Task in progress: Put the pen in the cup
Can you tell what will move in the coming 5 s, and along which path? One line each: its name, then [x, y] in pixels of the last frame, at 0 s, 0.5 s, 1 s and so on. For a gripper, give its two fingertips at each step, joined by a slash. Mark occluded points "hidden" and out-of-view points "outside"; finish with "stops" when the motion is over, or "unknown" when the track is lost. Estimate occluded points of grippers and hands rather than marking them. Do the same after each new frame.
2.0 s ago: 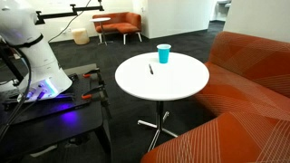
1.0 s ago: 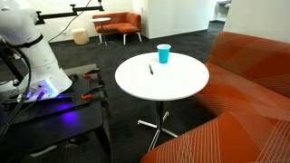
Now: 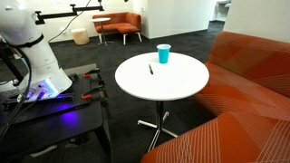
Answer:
gripper: outside/[128, 1] [146, 8]/[129, 14] [153, 16]/[137, 21] [155, 21]/[139, 26] [154, 25]/[139, 29] [152, 36]/[138, 40] [154, 45]/[140, 49] [151, 50]/[138, 53] [150, 55]/[137, 57] [154, 60]/[141, 62] [158, 60]/[145, 63]

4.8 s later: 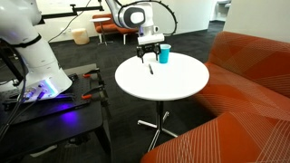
black pen: [151, 69] [151, 69] [151, 69] [151, 69] [151, 69] [151, 69] [152, 69] [153, 66] [155, 61] [156, 55] [157, 49]
gripper: [157, 60]/[144, 62] [159, 61]/[146, 64] [159, 63]/[146, 65] [158, 65]/[146, 67] [158, 66]/[146, 68] [157, 67]/[147, 68] [154, 67]/[152, 67] [154, 65]/[152, 66] [154, 59]/[153, 59] [156, 53]/[154, 54] [155, 46]/[154, 46]

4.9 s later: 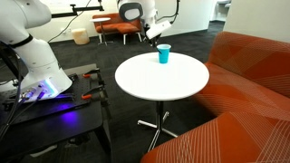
black pen: [157, 49] [156, 48] [153, 43] [150, 38] [151, 35] [151, 38] [154, 35] [157, 31] [161, 27] [162, 23] [160, 25]
gripper: [155, 47]/[154, 47] [154, 44]/[152, 45] [151, 42]/[149, 43] [149, 35]/[148, 36] [150, 33]/[149, 34] [151, 38]/[149, 38] [154, 34]/[153, 35] [163, 27]/[161, 28] [163, 22]/[162, 23] [159, 20]/[158, 21] [157, 20]/[156, 21]

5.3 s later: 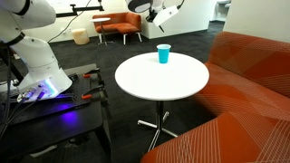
black pen: [159, 26] [159, 31] [159, 36] [160, 39] [160, 42] [160, 45] [161, 48] [161, 50] [162, 53] stops
gripper: [157, 21]/[156, 22] [157, 25]/[156, 26] [157, 29]/[156, 29] [157, 33]/[156, 33] [158, 34]/[156, 35] [160, 36]/[158, 36] [161, 39]/[160, 39] [163, 40]/[161, 41] [166, 39]/[158, 41] [166, 35]/[155, 38] [162, 28]/[150, 33]

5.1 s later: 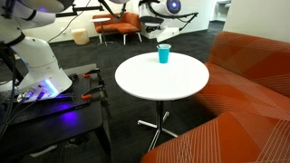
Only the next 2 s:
gripper: [161, 28]/[150, 32] [158, 24]/[147, 29] [155, 20]/[144, 26] stops

